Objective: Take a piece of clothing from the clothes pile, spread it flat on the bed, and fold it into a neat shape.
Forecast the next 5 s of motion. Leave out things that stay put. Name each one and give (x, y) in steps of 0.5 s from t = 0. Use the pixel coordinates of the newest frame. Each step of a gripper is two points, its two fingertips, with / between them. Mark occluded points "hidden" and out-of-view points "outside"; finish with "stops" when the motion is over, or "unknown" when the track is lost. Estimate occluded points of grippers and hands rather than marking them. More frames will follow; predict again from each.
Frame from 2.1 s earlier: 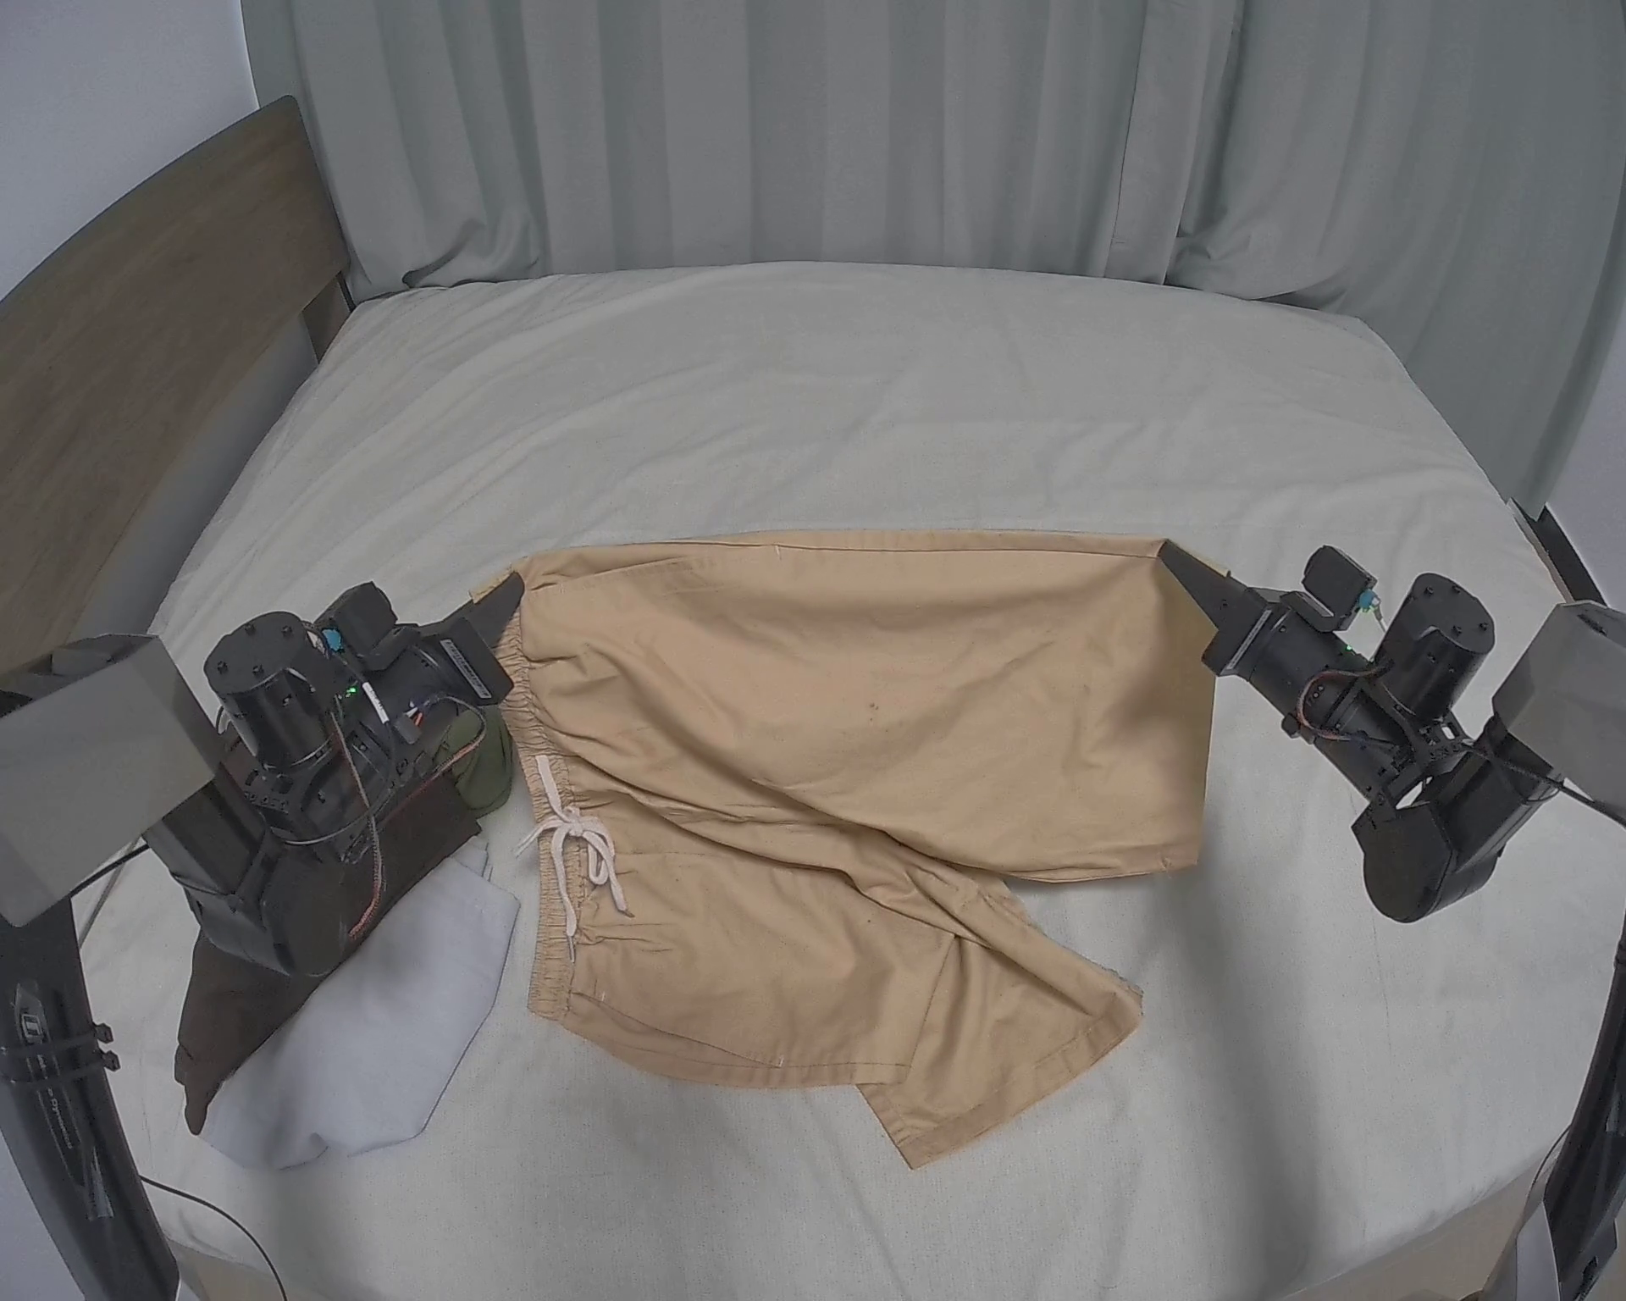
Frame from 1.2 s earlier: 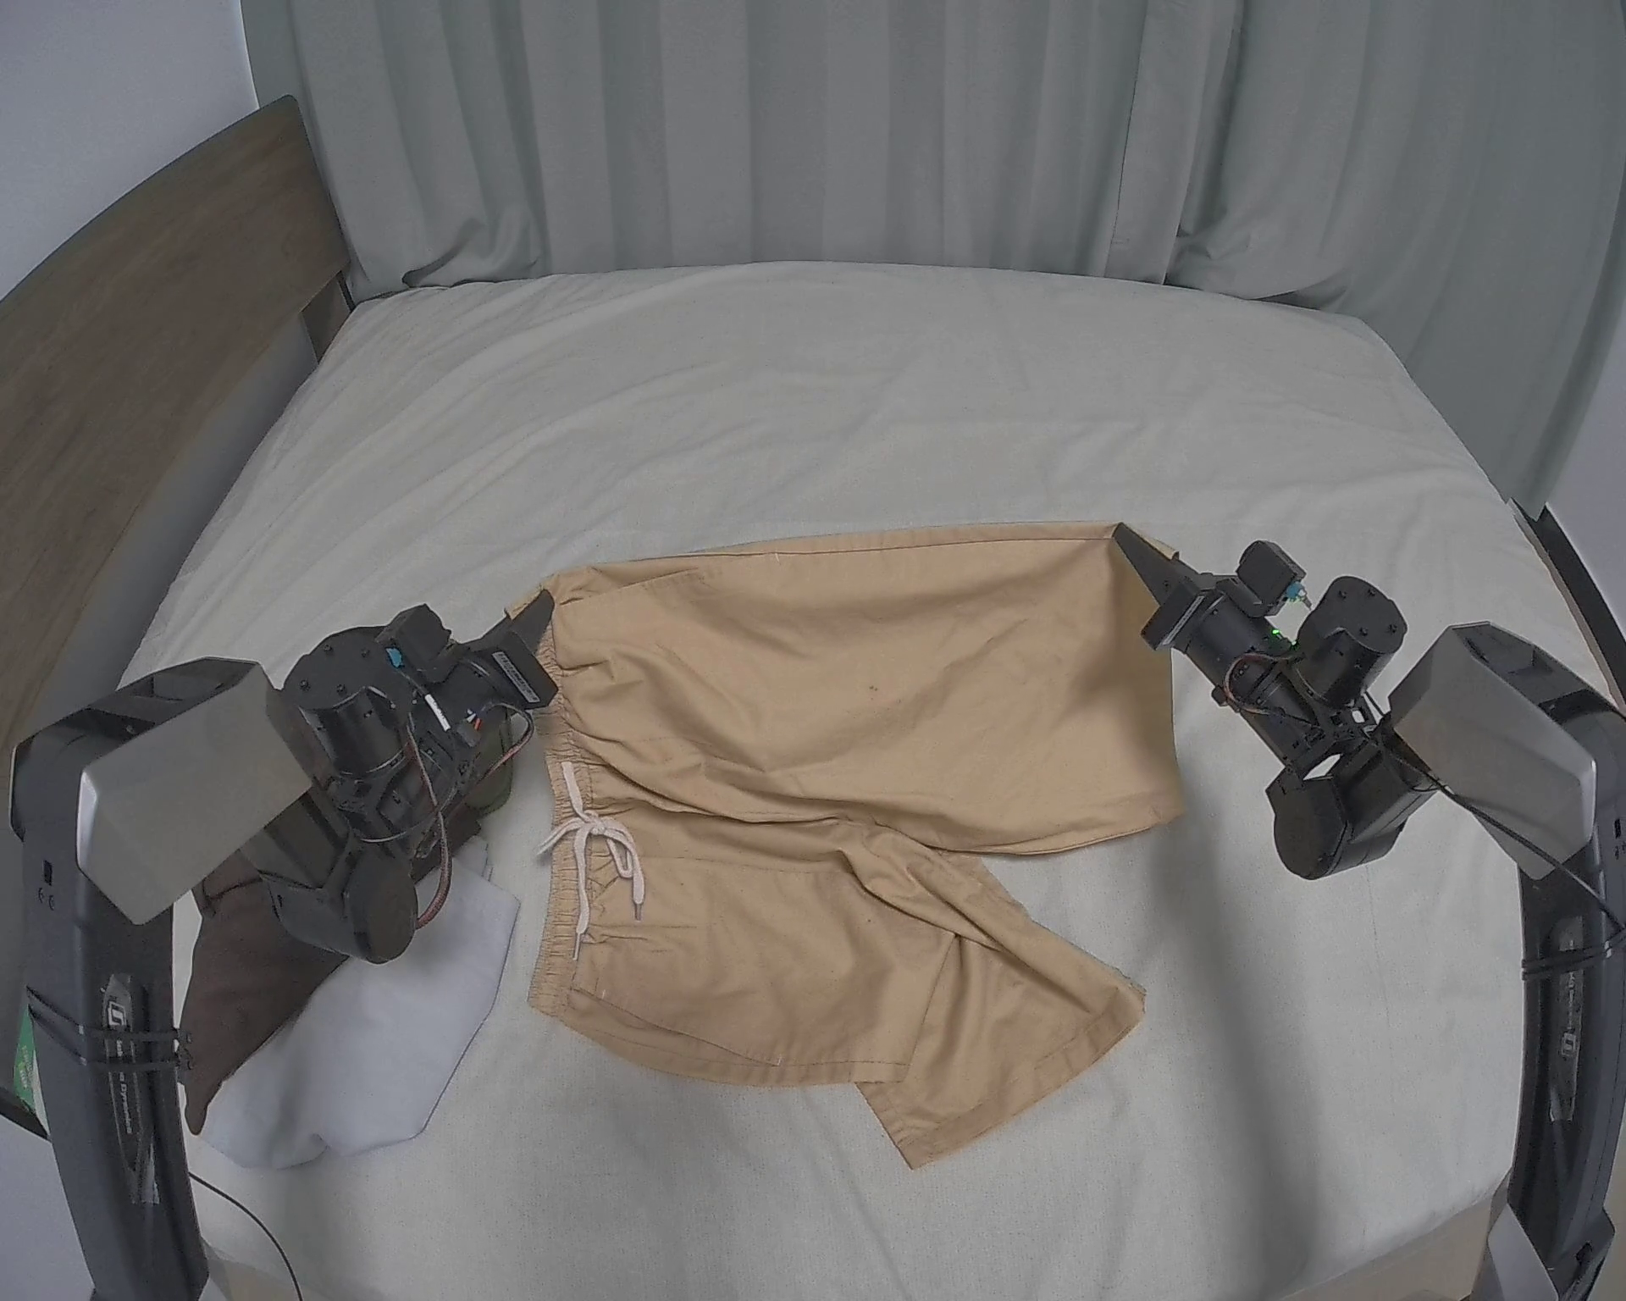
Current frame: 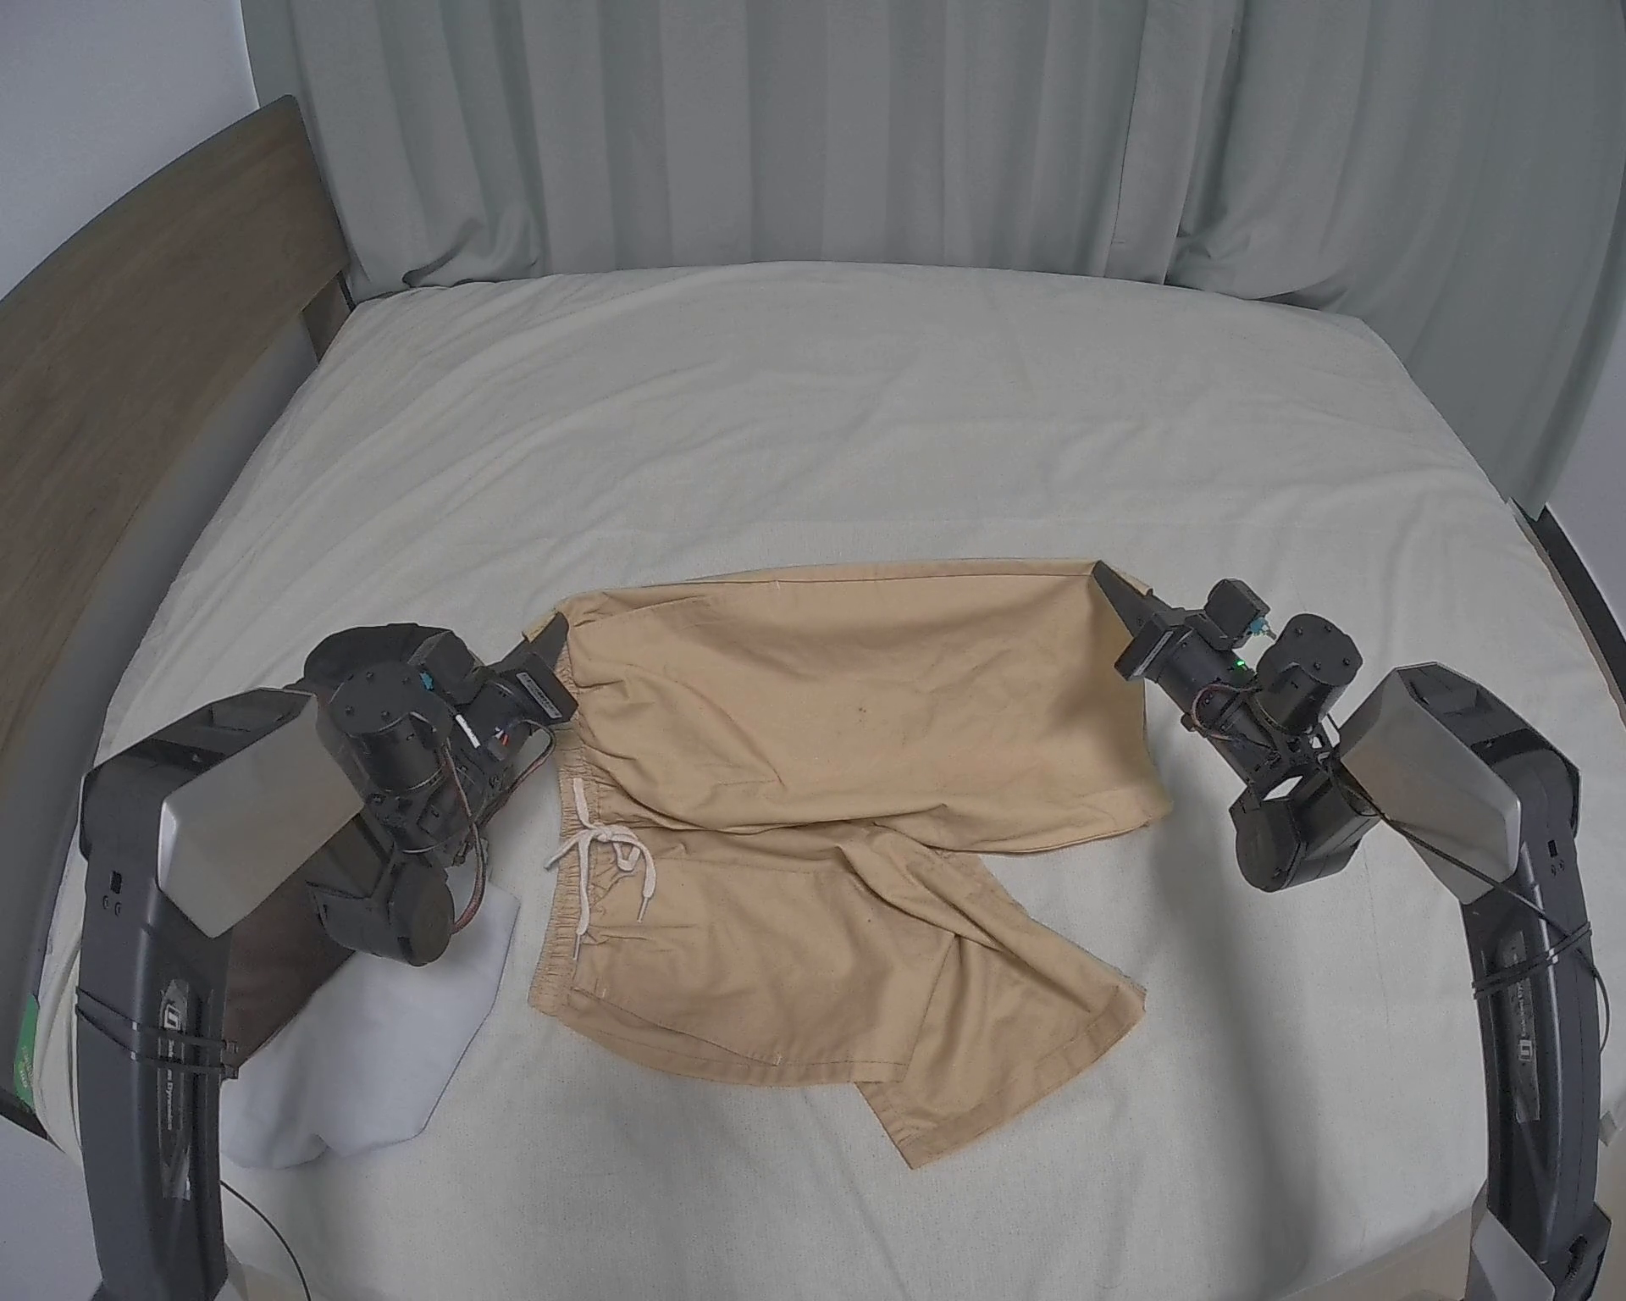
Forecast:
tan drawstring shorts: (846, 818) (841, 851) stops
robot's left gripper: (556, 627)/(561, 626) (539, 643)/(606, 617) (525, 660)/(603, 629) (514, 702)/(586, 693) (474, 761)/(521, 855) (483, 801)/(542, 930) (484, 820)/(540, 951) (481, 835)/(526, 995) stops
robot's right gripper: (1104, 566)/(1108, 566) (1077, 564)/(1137, 565) (1055, 606)/(1124, 601) (1052, 672)/(1126, 658) (1091, 803)/(1159, 753) (1091, 833)/(1160, 775) (1086, 847)/(1155, 788) (1073, 907)/(1142, 830) (1097, 910)/(1171, 852) (1105, 996)/(1177, 949) (1104, 1030)/(1176, 992)

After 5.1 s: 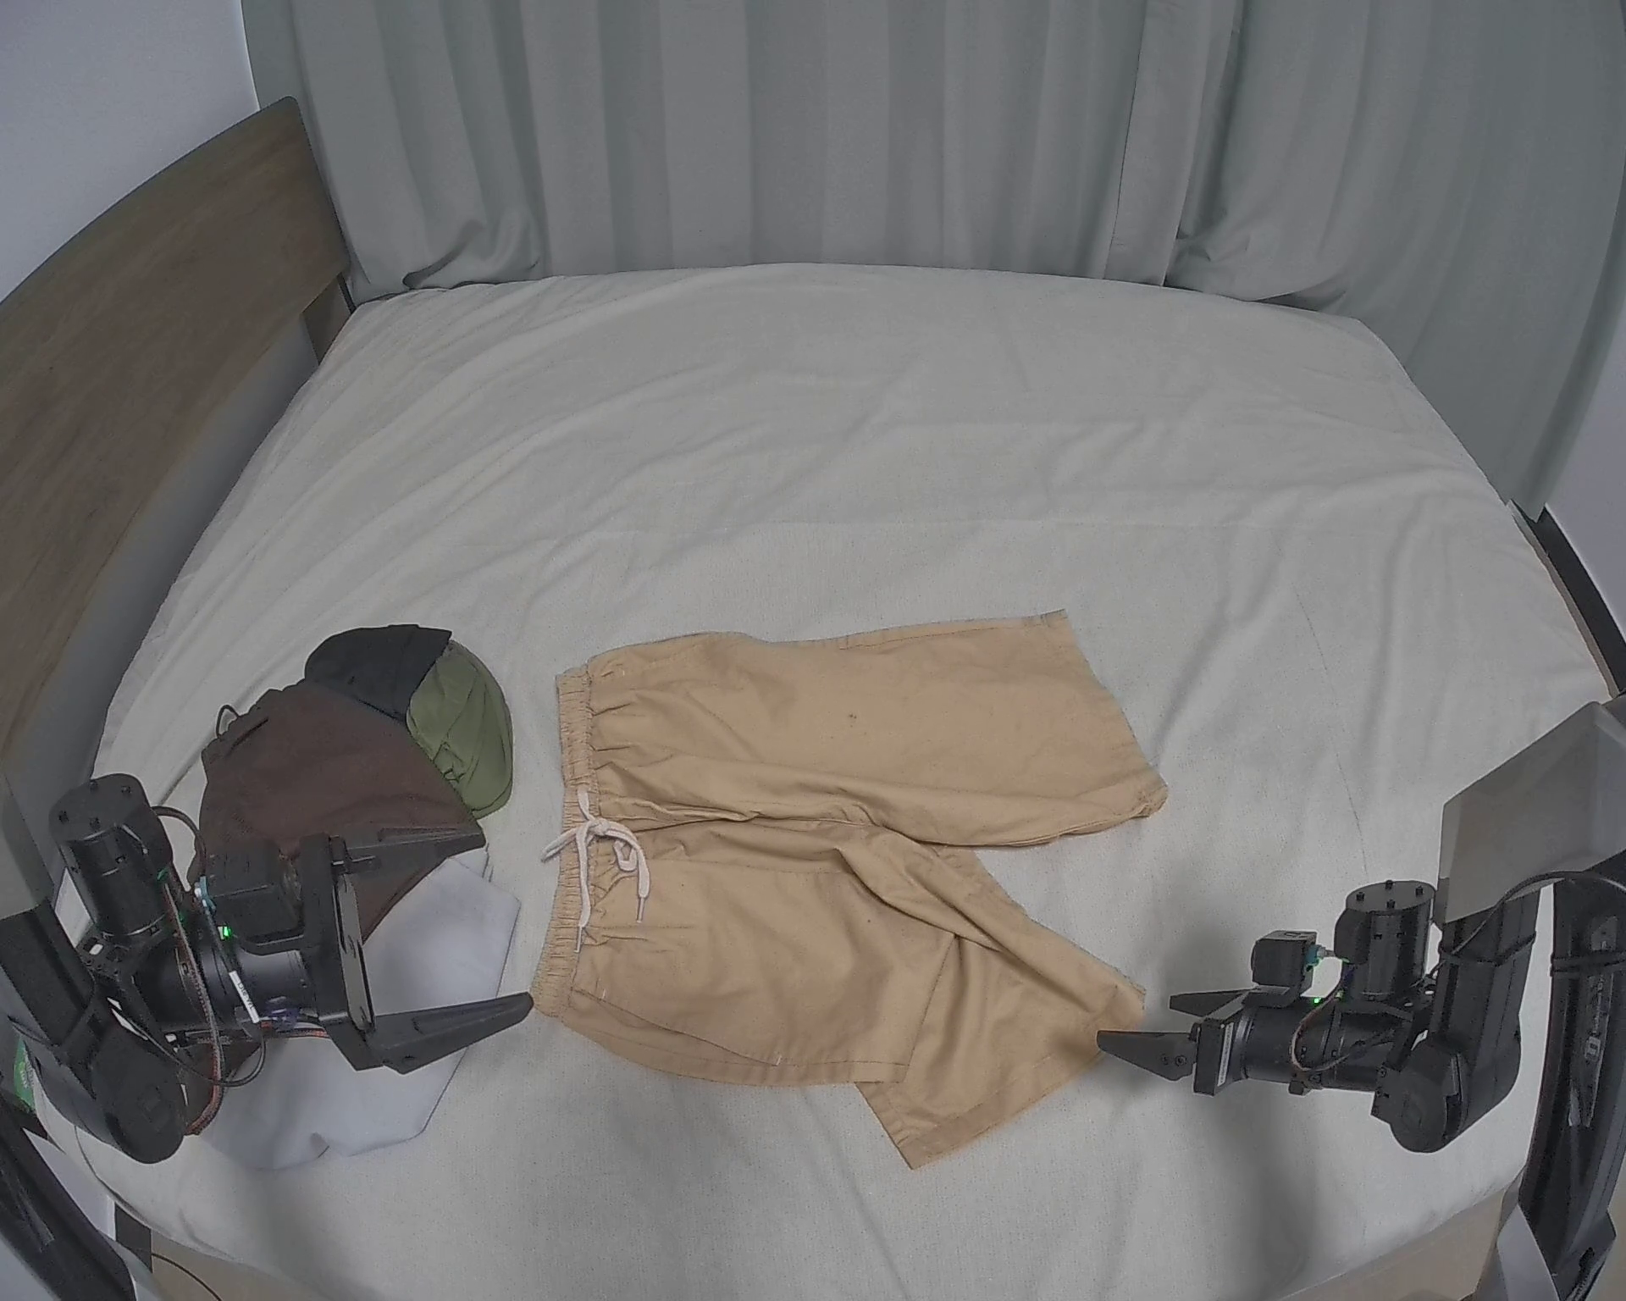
robot's right gripper: (1102, 1032)/(1174, 997) (1078, 1049)/(1148, 1023) (1061, 1015)/(1129, 1001) (1072, 982)/(1144, 971) (1084, 973)/(1135, 965) (1117, 954)/(1120, 953) (1128, 919)/(1132, 919) (1138, 887)/(1142, 886) (1147, 860)/(1151, 859) (1158, 835)/(1162, 834) (1158, 815)/(1161, 815)

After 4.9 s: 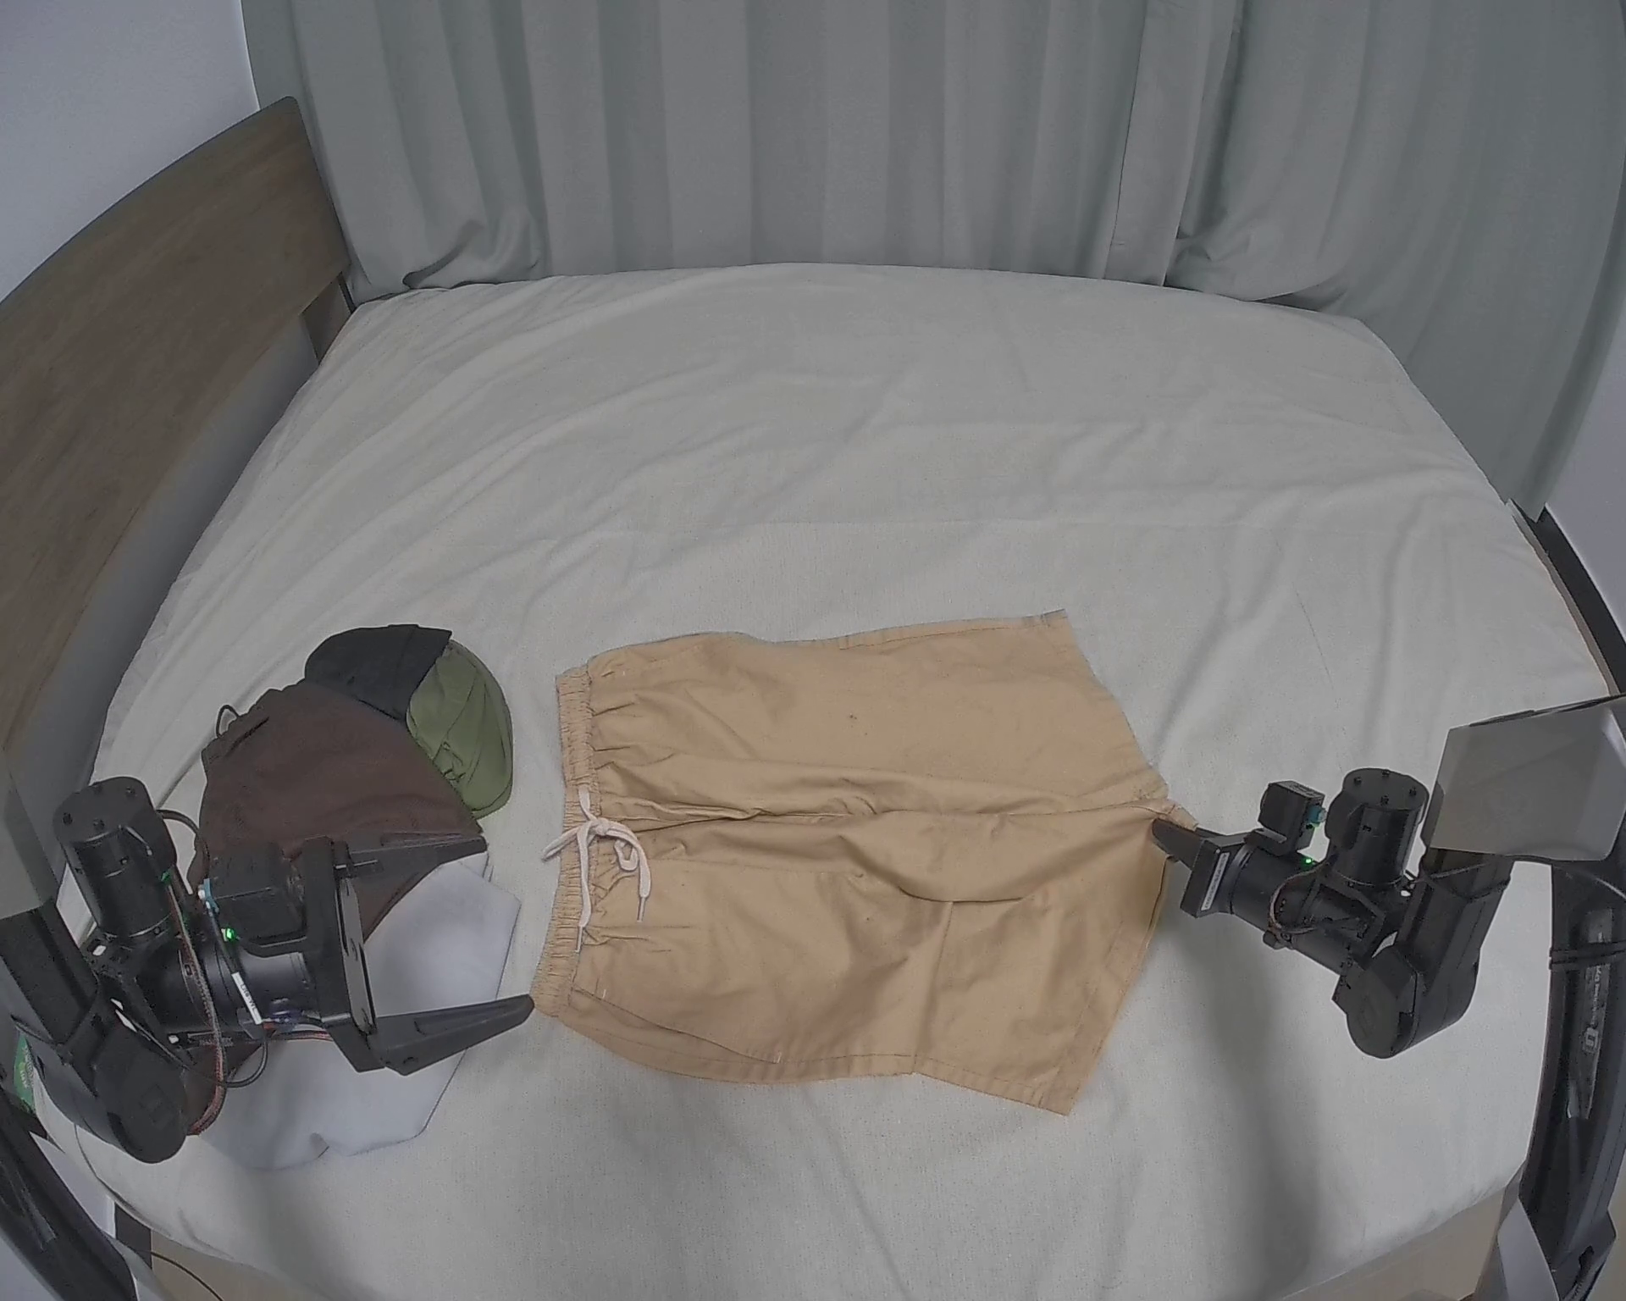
robot's right gripper: (1159, 820)/(1163, 820) (1148, 792)/(1151, 792) (1140, 788)/(1143, 788) (1140, 788)/(1143, 788) (1103, 807)/(1180, 797) (1084, 945)/(1158, 918) (1072, 1008)/(1145, 974) (1056, 1050)/(1130, 1014) (1037, 1069)/(1110, 1030) (1067, 1054)/(1084, 1045) (1093, 1051)/(1097, 1049)

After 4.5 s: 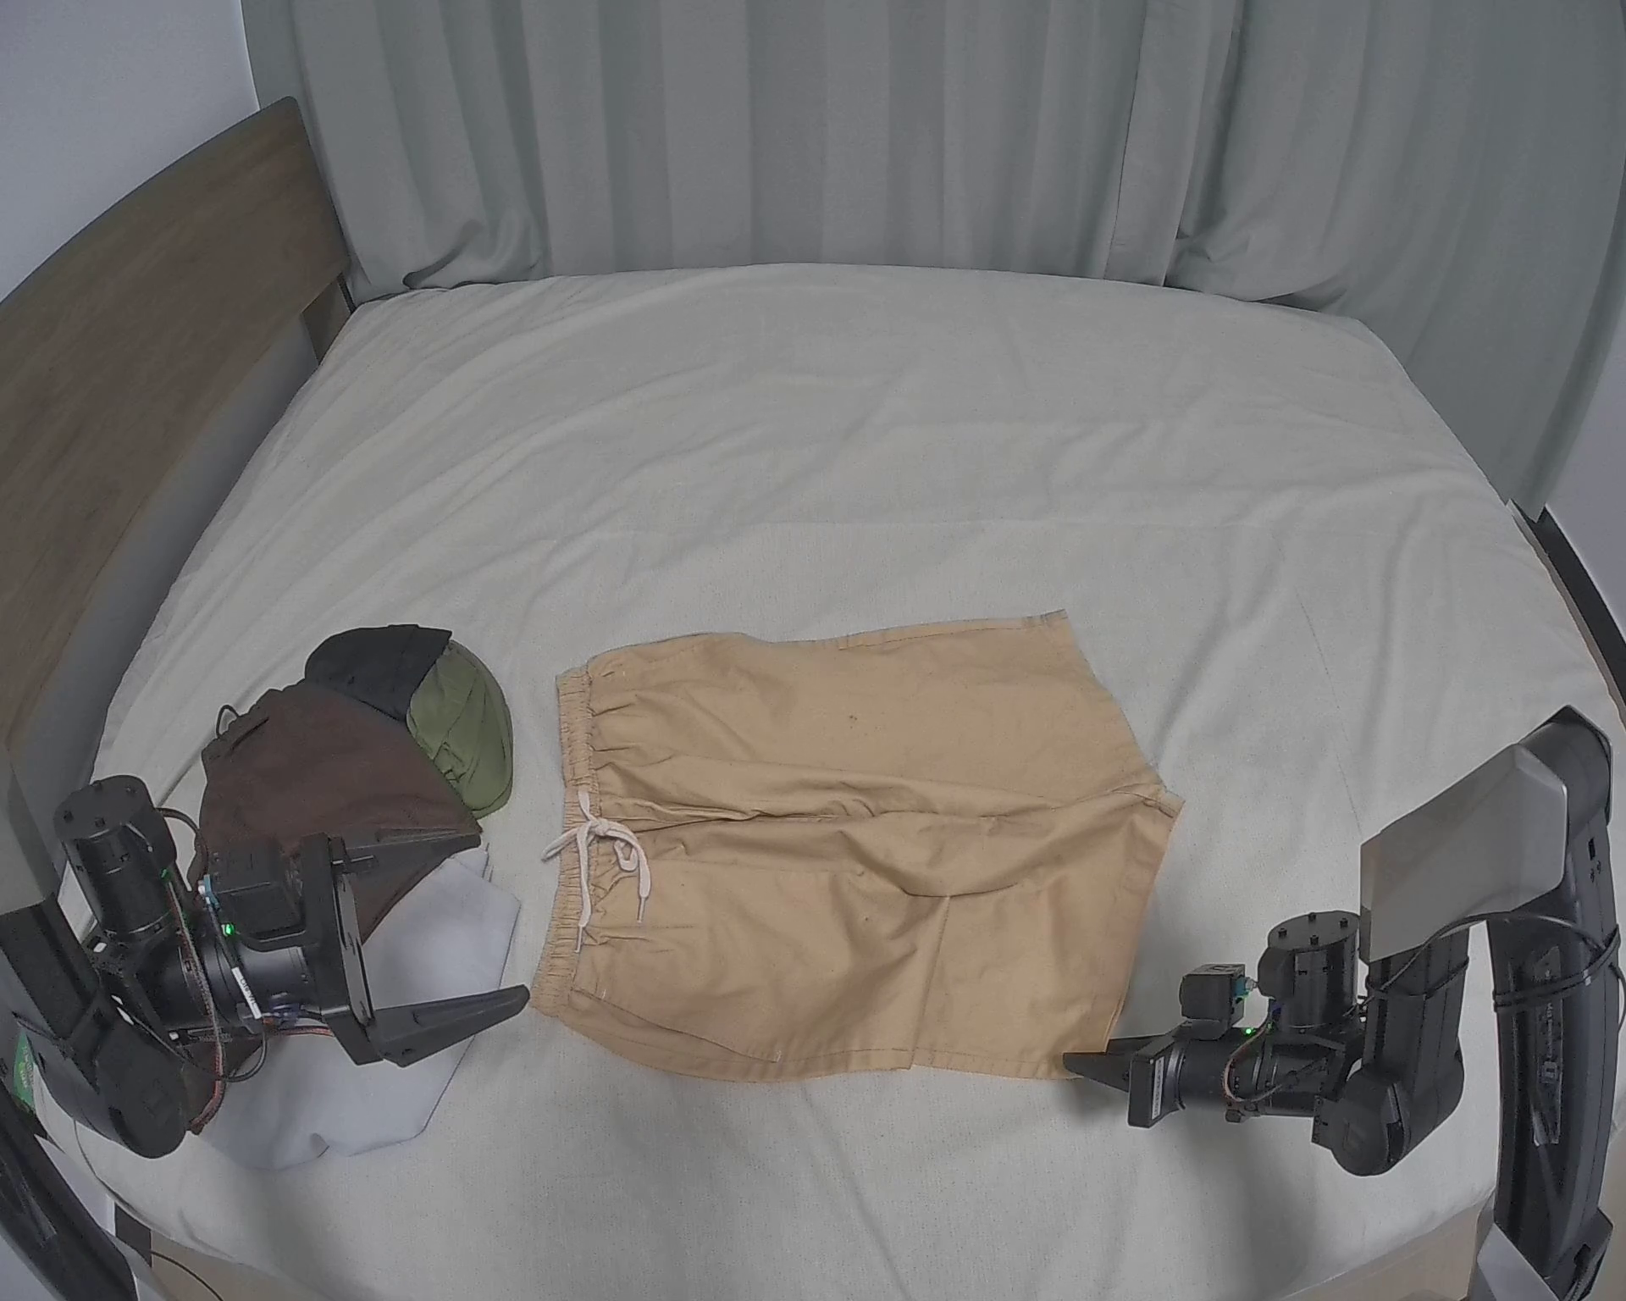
robot's left gripper: (476, 843)/(522, 992) (476, 843)/(522, 992) (478, 846)/(523, 995) (479, 861)/(524, 1001) (475, 901)/(518, 1005) (476, 926)/(516, 982) (477, 934)/(526, 956) (493, 948)/(549, 962) (496, 956)/(557, 965) (514, 973)/(577, 980) (527, 978)/(592, 975)
robot's right gripper: (1067, 1054)/(1084, 1045) (1093, 1051)/(1097, 1049) (1150, 1072)/(1154, 1070) stops

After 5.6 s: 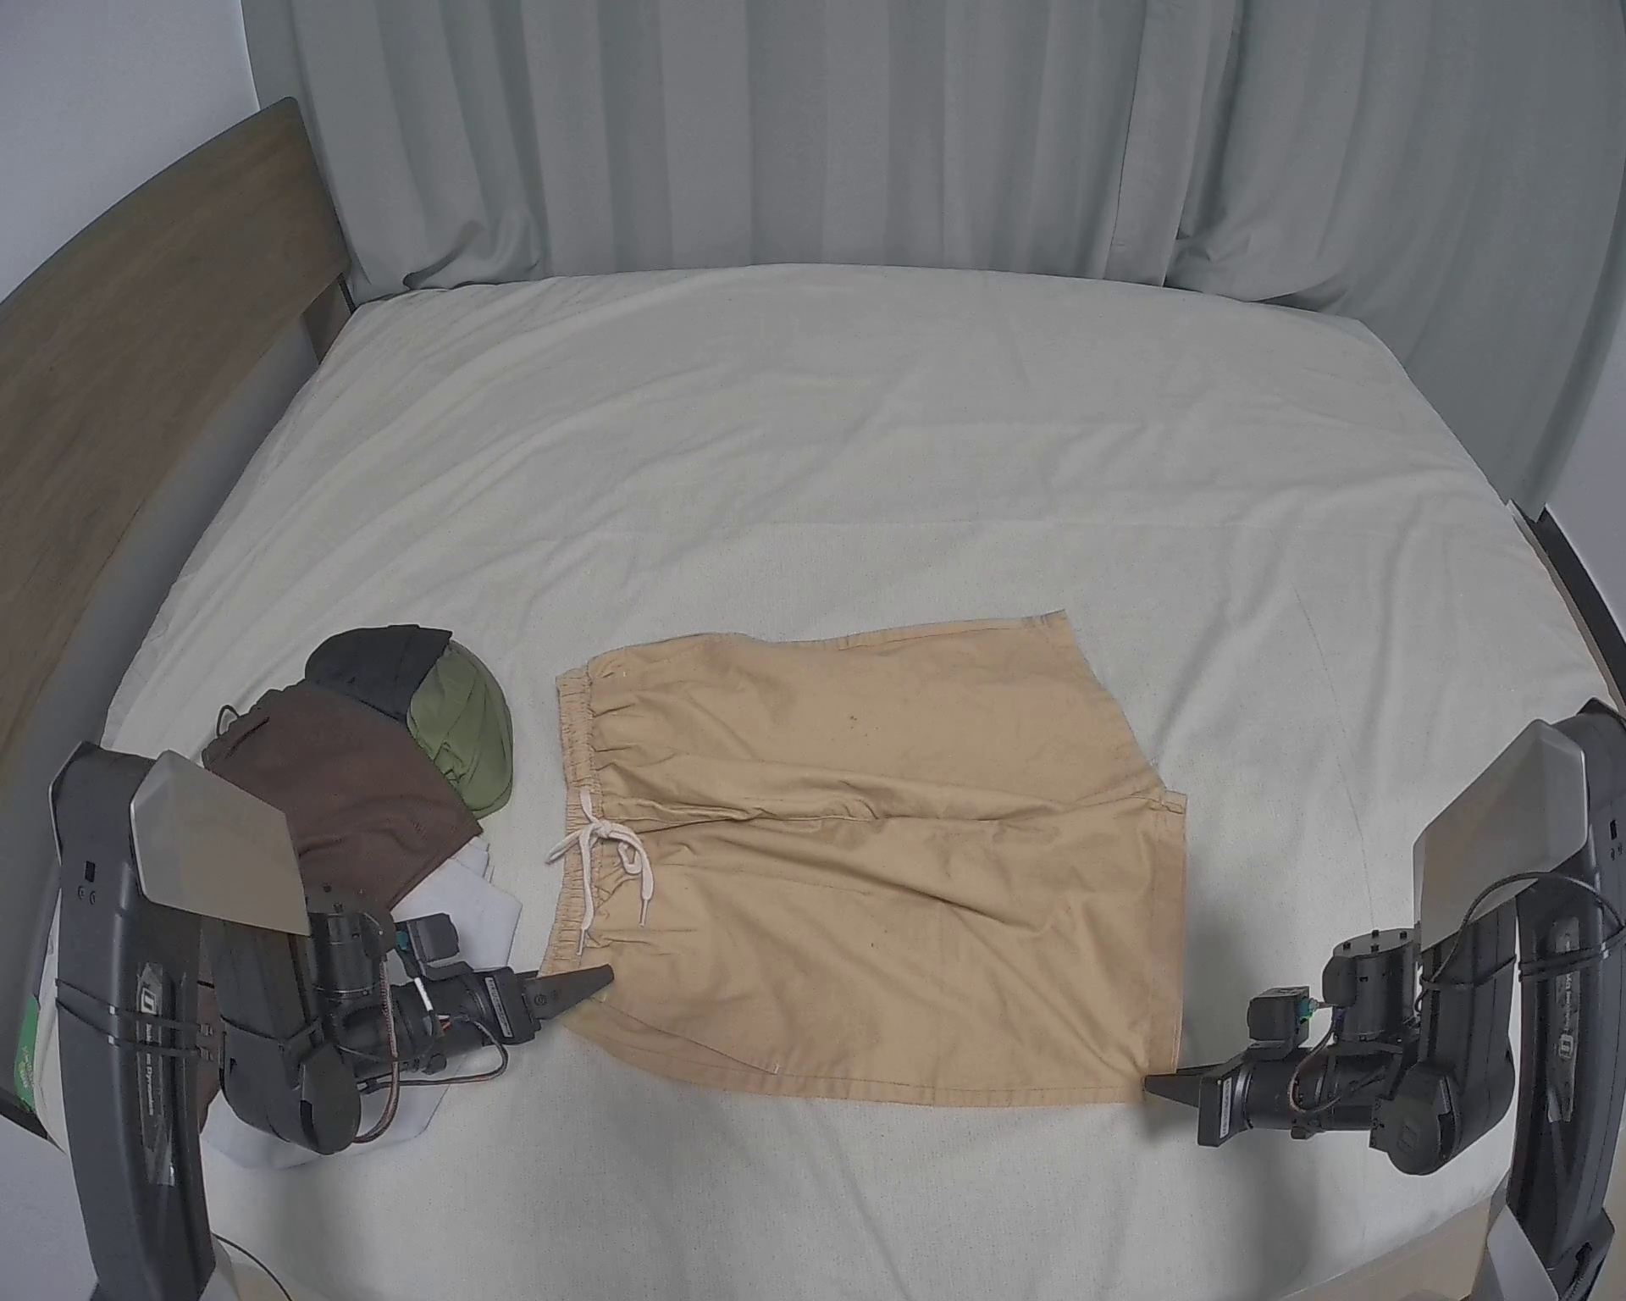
tan drawstring shorts: (869, 864) (869, 864) (869, 864) (869, 864) (869, 866) (869, 883) (866, 891) (866, 896) stops
robot's left gripper: (542, 982)/(611, 978) (573, 985)/(579, 984) (568, 985)/(585, 984) (552, 989)/(608, 986) (575, 993)/(580, 993) (566, 1025)/(572, 1026) (565, 1040)/(571, 1041) (561, 1056)/(567, 1057) (558, 1079)/(564, 1080) (560, 1094)/(566, 1096) (563, 1068)/(569, 1070)
robot's right gripper: (1149, 1079)/(1153, 1077) (1149, 1079)/(1153, 1077) (1149, 1082)/(1152, 1080) (1149, 1082)/(1153, 1080) (1149, 1086)/(1153, 1084) (1162, 1127)/(1165, 1125) (1161, 1133)/(1165, 1130) (1161, 1133)/(1165, 1131) (1162, 1133)/(1166, 1131) (1168, 1156)/(1172, 1153) (1161, 1110)/(1164, 1107)

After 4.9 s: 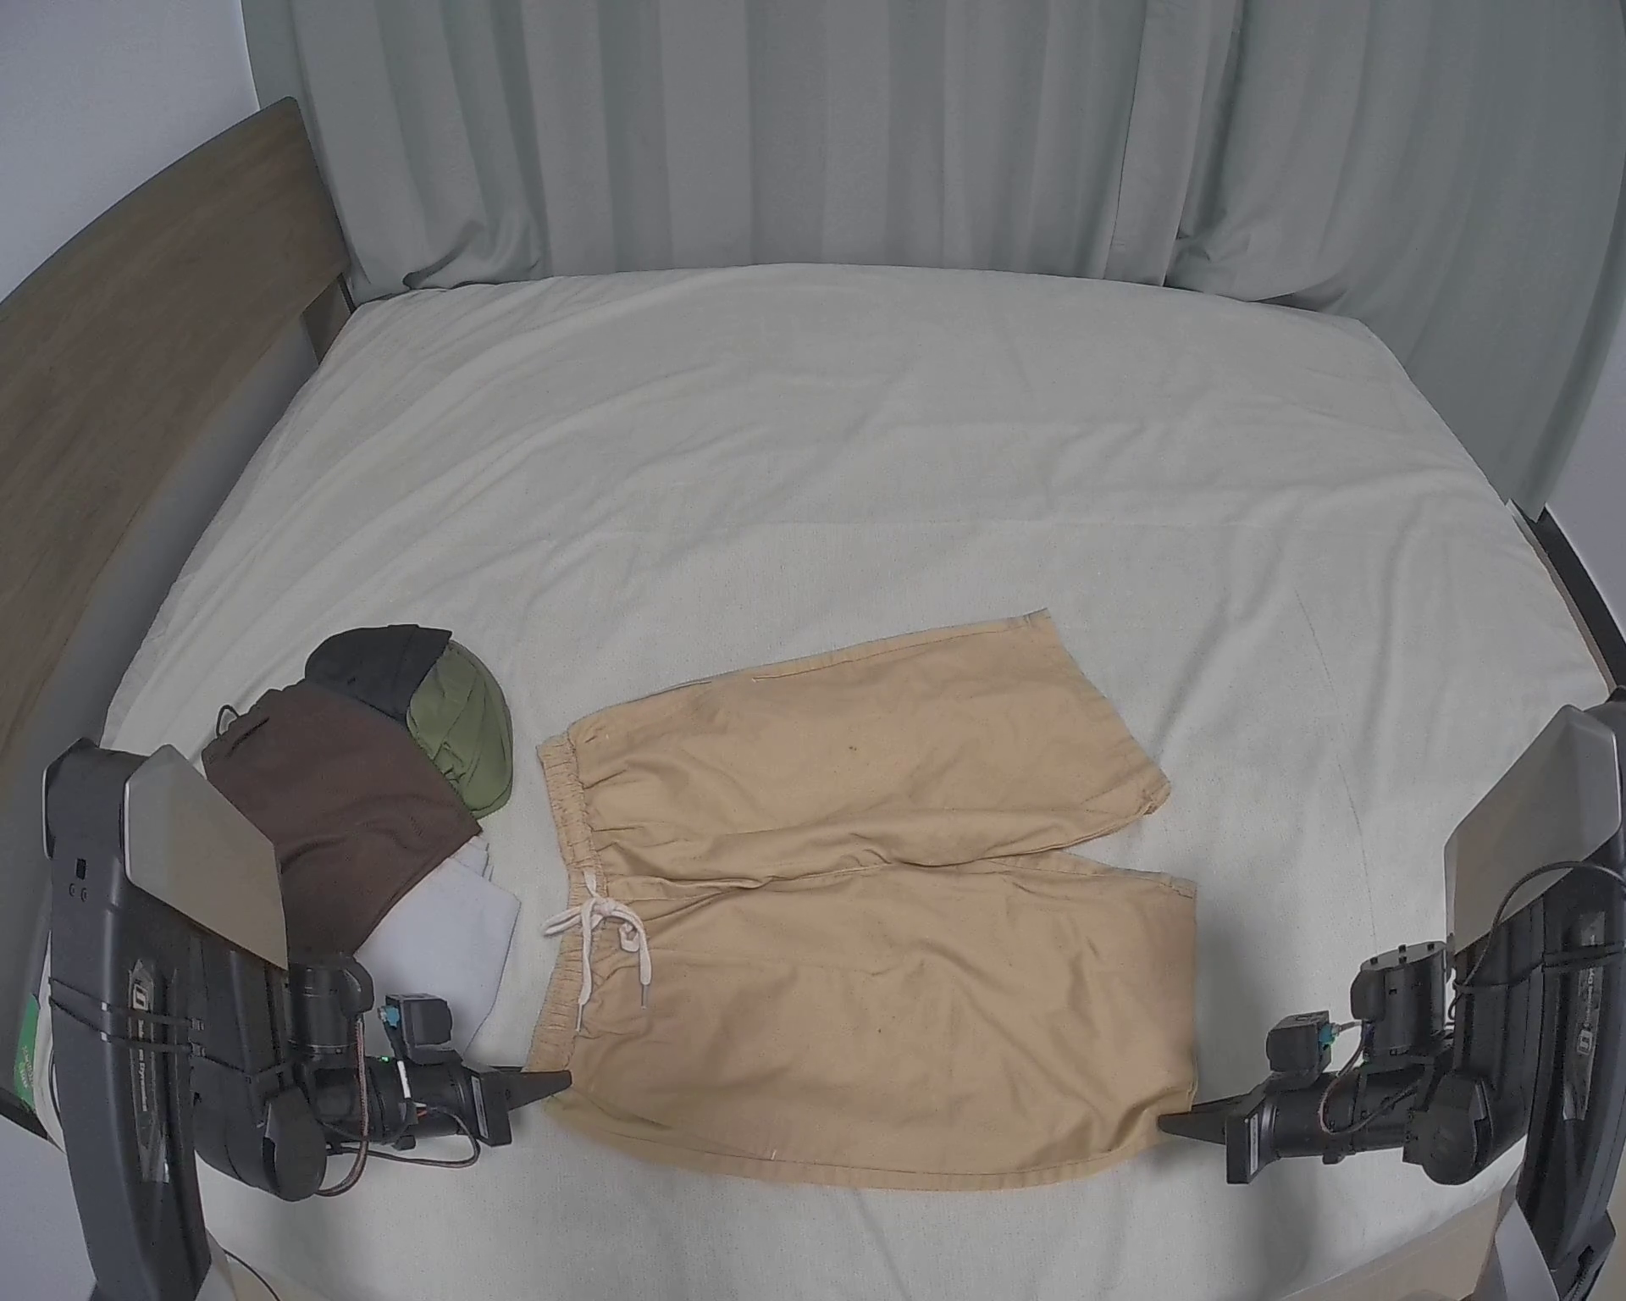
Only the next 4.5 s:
tan drawstring shorts: (864, 907) (864, 900) (862, 892) (860, 885) (857, 878) (855, 871) (854, 863) (854, 856) (854, 848) (854, 839)
robot's left gripper: (562, 1080)/(568, 1082) (566, 1034)/(572, 1036) (565, 1014)/(571, 1016) (566, 1005)/(572, 1007) (569, 988)/(574, 989) (567, 972)/(572, 973) (566, 961)/(571, 961) (563, 954)/(568, 954) (560, 932)/(565, 932) (557, 913)/(562, 912)
robot's right gripper: (1163, 1119)/(1166, 1116) (1160, 1085)/(1164, 1082) (1161, 1051)/(1165, 1048) (1163, 1030)/(1166, 1028) (1162, 1000)/(1165, 998) (1164, 980)/(1168, 977) (1167, 950)/(1171, 947) (1171, 914)/(1174, 912) (1176, 883)/(1179, 882) (1182, 865)/(1185, 864)

